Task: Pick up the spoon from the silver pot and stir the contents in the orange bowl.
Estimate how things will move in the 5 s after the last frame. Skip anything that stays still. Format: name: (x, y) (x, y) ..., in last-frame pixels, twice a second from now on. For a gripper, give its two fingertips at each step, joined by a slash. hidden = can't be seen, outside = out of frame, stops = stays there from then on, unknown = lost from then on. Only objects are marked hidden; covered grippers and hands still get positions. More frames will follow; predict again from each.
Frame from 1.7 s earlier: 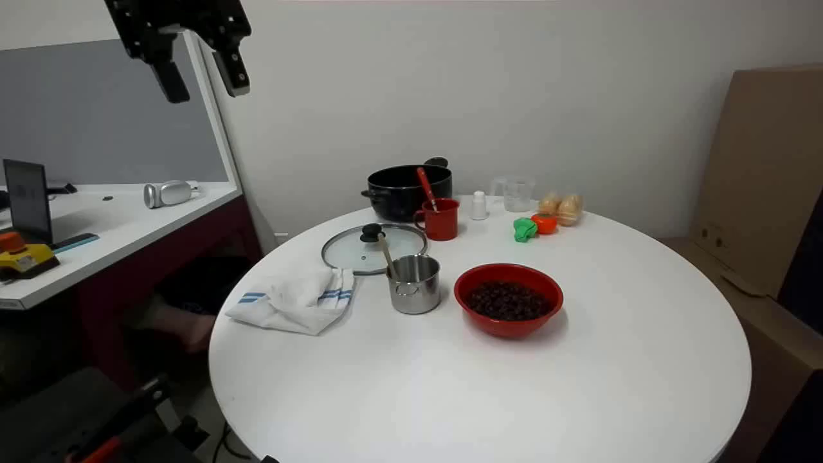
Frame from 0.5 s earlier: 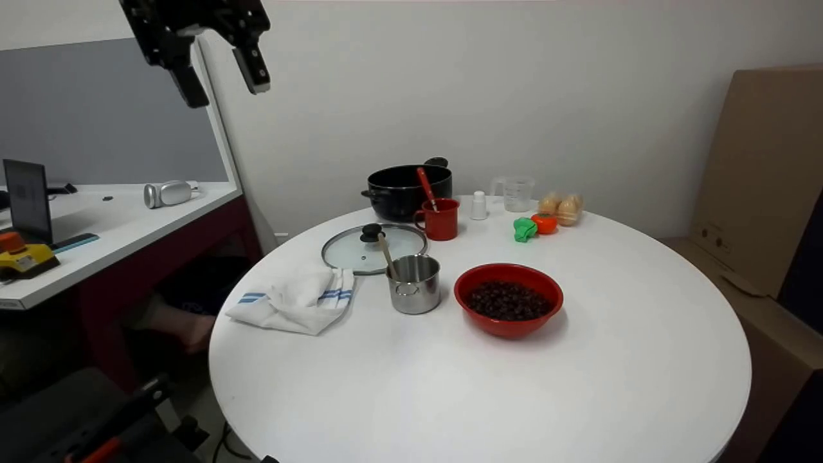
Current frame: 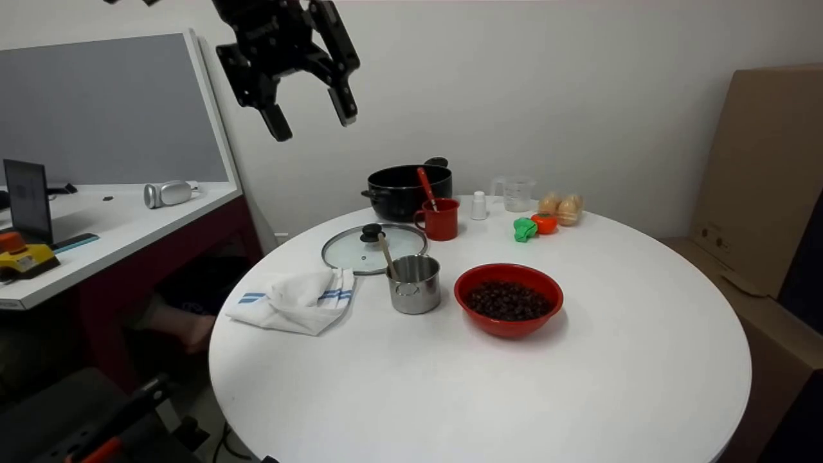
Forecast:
gripper: (351, 123)/(291, 140) (384, 145)/(325, 153) (377, 163)/(321, 166) (373, 193)/(319, 195) (376, 198)/(321, 200) (382, 204)/(327, 207) (394, 213)/(342, 218) (404, 210)/(356, 216) (404, 228)/(357, 233) (397, 237)/(369, 240) (386, 236)/(384, 237)

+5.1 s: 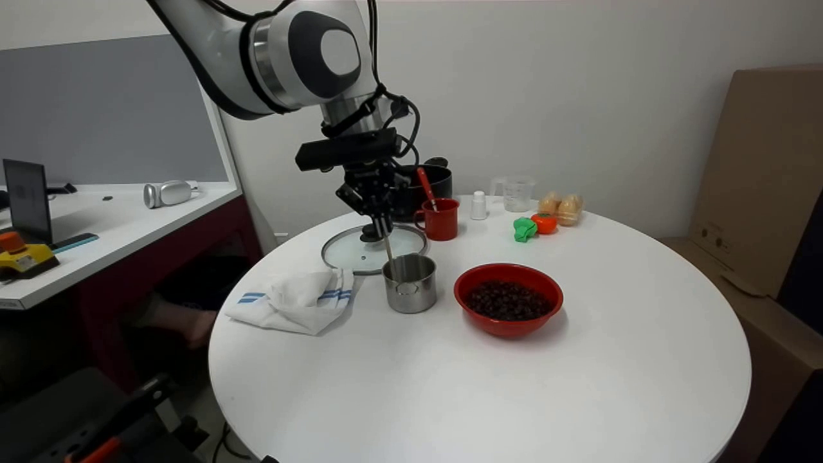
wooden spoon: (392, 266) (399, 250) (418, 225) (448, 230) (475, 249) (489, 276) (492, 274) (491, 276) (500, 280) (519, 283) (518, 267)
gripper: (387, 235)/(385, 236) (393, 220)/(390, 220) (414, 195)/(411, 195) (441, 177)/(438, 178) (484, 219)/(481, 218) (494, 244)/(491, 243) (498, 243)/(495, 242) (496, 242)/(493, 242) (503, 253)/(499, 253) (533, 257)/(530, 256) (538, 237)/(535, 236)

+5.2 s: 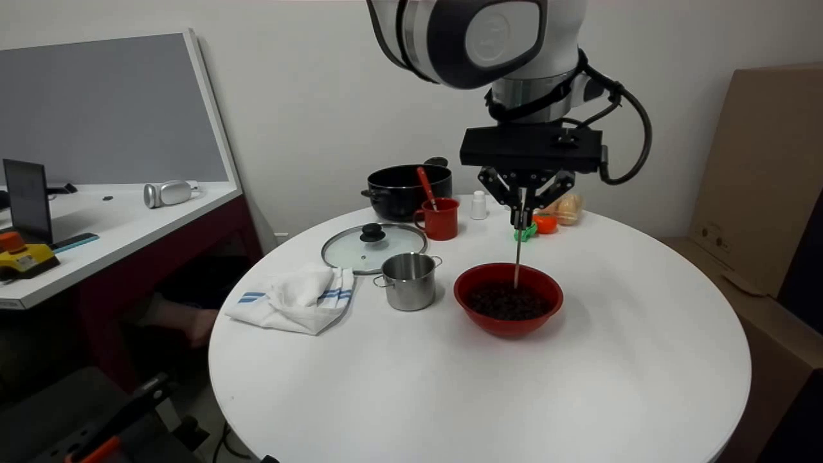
wooden spoon: (517, 260) (469, 247) (428, 260) (441, 257) (453, 254) (462, 250) (450, 254) (474, 271) (483, 276) (456, 270) (436, 266)
small silver pot: (409, 282) (405, 283) (386, 288) (385, 292) (385, 296) stops
orange-red bowl of dark beans: (508, 300) (488, 281) (445, 264) (452, 270) (459, 277) (465, 282) (460, 275) (464, 281) (468, 288) stops
gripper: (523, 230)/(520, 229) (469, 215)/(466, 215) (432, 235)/(429, 235) (476, 257)/(473, 257) (493, 244)/(491, 243) (466, 224)/(464, 224) (448, 225)/(445, 225) (483, 253)/(479, 252) (497, 243)/(494, 243) (458, 229)/(455, 229) (437, 241)/(435, 241)

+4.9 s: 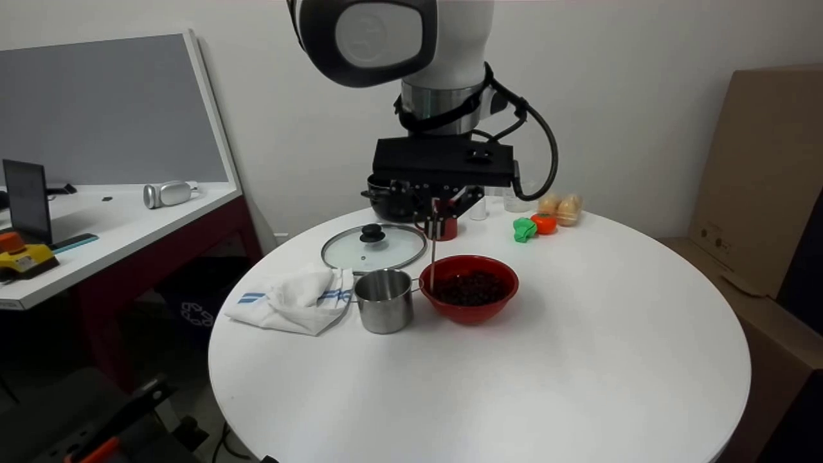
wooden spoon: (433, 265) (456, 275) (480, 269) (486, 251) (467, 248) (443, 263) (424, 267) (406, 270) (408, 268) (423, 269) (437, 251)
small silver pot: (383, 300) (383, 300) (383, 300) (383, 300) (383, 300) (381, 300) (373, 300) (366, 300) stops
orange-red bowl of dark beans: (468, 288) (468, 288) (468, 288) (468, 288) (468, 288) (464, 288) (453, 290) (442, 291) stops
gripper: (437, 239)/(434, 238) (461, 250)/(458, 249) (485, 242)/(482, 241) (495, 223)/(492, 223) (472, 216)/(469, 216) (447, 243)/(444, 243) (433, 246)/(430, 246) (409, 244)/(406, 244) (408, 240)/(405, 240) (425, 242)/(422, 242) (438, 223)/(435, 223)

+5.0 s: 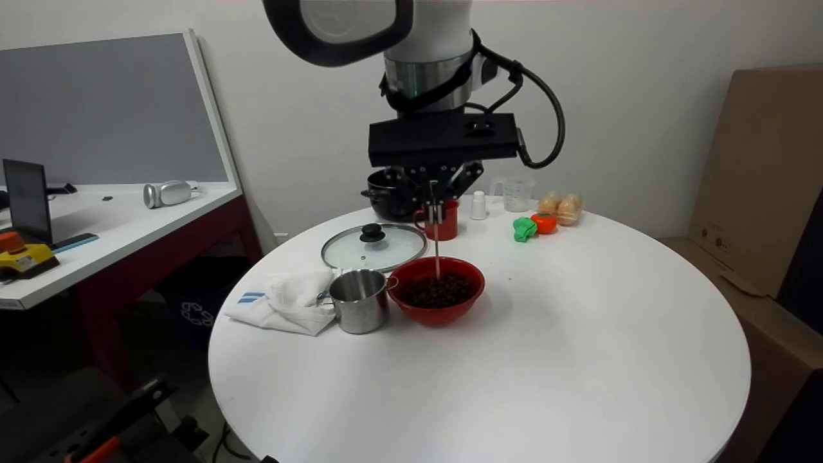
wooden spoon: (437, 251) (424, 253) (412, 263) (409, 271) (413, 283) (432, 279) (432, 271) (430, 261) (430, 260) (436, 268) (458, 277)
gripper: (438, 223)/(435, 223) (427, 221)/(424, 221) (410, 238)/(407, 238) (409, 243)/(406, 243) (412, 258)/(409, 258) (432, 254)/(429, 254) (450, 248)/(447, 248) (442, 236)/(440, 236) (422, 231)/(419, 231) (437, 244)/(434, 244) (461, 257)/(459, 257)

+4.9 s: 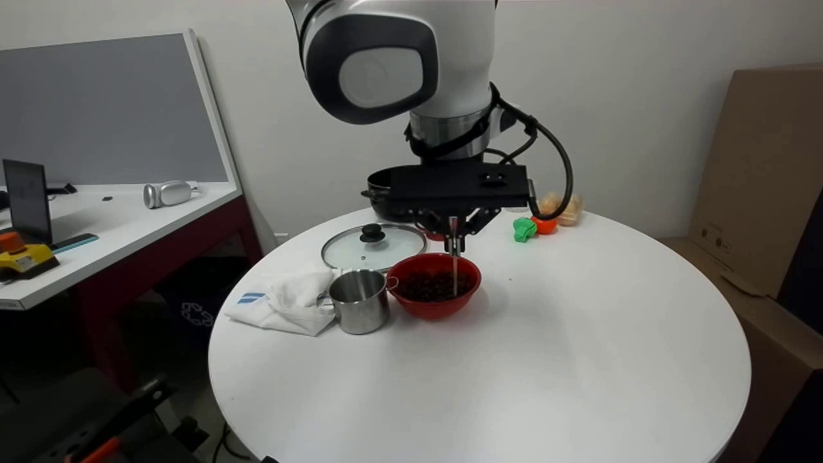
wooden spoon: (455, 278) (465, 273) (451, 250) (439, 256) (428, 266) (419, 275) (439, 265) (447, 255) (429, 247) (404, 247) (393, 261)
orange-red bowl of dark beans: (433, 286) (438, 287) (438, 287) (434, 284) (428, 280) (423, 277) (427, 277) (430, 277) (430, 277) (421, 270) (410, 269)
gripper: (457, 254)/(454, 254) (468, 249)/(465, 249) (453, 222)/(450, 223) (423, 222)/(421, 222) (401, 244)/(399, 244) (422, 251)/(419, 251) (448, 246)/(446, 246) (450, 229)/(447, 229) (430, 222)/(427, 222) (404, 220)/(402, 220) (387, 240)/(384, 240)

